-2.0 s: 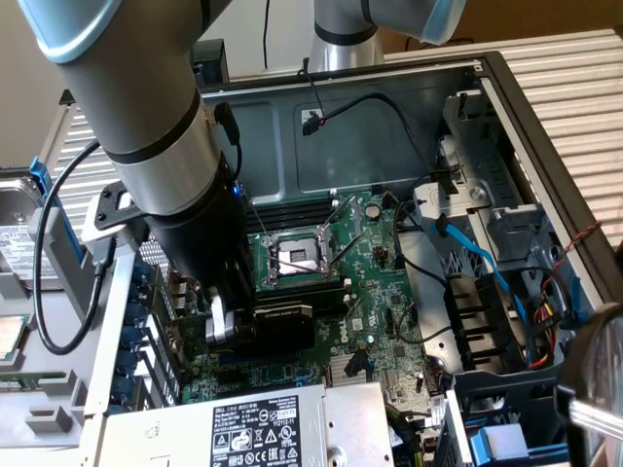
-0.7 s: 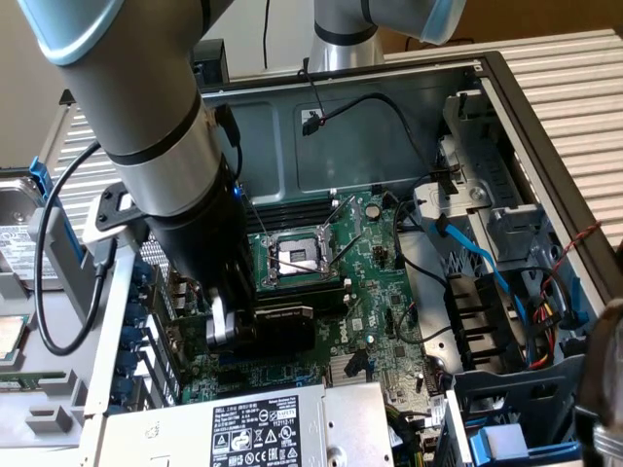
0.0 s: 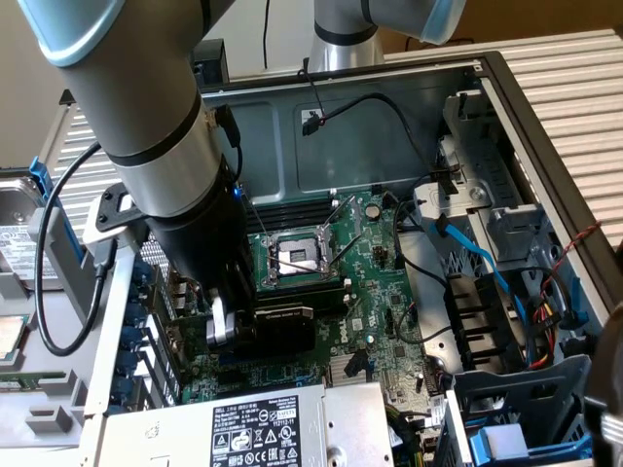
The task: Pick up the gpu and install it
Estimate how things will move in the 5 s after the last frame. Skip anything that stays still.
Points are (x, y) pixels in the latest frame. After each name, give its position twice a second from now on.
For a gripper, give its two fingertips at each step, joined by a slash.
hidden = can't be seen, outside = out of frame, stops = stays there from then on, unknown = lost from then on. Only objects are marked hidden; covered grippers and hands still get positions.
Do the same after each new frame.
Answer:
black robot gripper: (246, 341)/(246, 332) (246, 341)/(246, 332) (246, 341)/(246, 332) (246, 341)/(246, 332) (245, 343)/(246, 332) (244, 346)/(245, 331) (244, 349)/(246, 328) (244, 352)/(246, 324) (243, 355)/(246, 321) (243, 354)/(246, 315) (243, 349)/(245, 309)

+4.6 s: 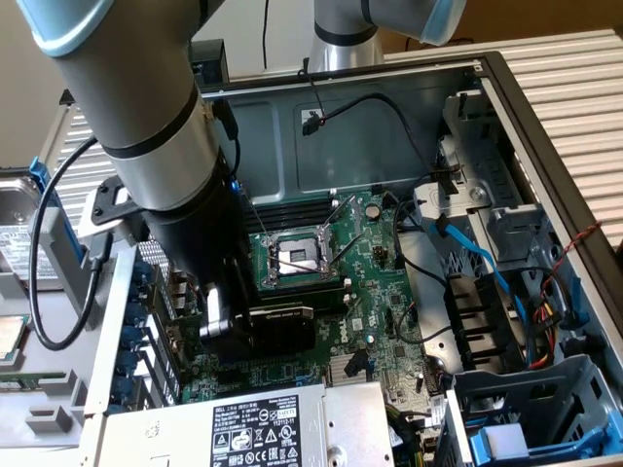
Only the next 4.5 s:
black robot gripper: (242, 353)/(245, 313) (243, 348)/(245, 308) (244, 342)/(244, 301) (245, 334)/(243, 294) (245, 331)/(243, 292) (245, 328)/(243, 289) (245, 325)/(243, 287) (244, 322)/(242, 285) (244, 315)/(242, 291) (244, 308)/(242, 296)

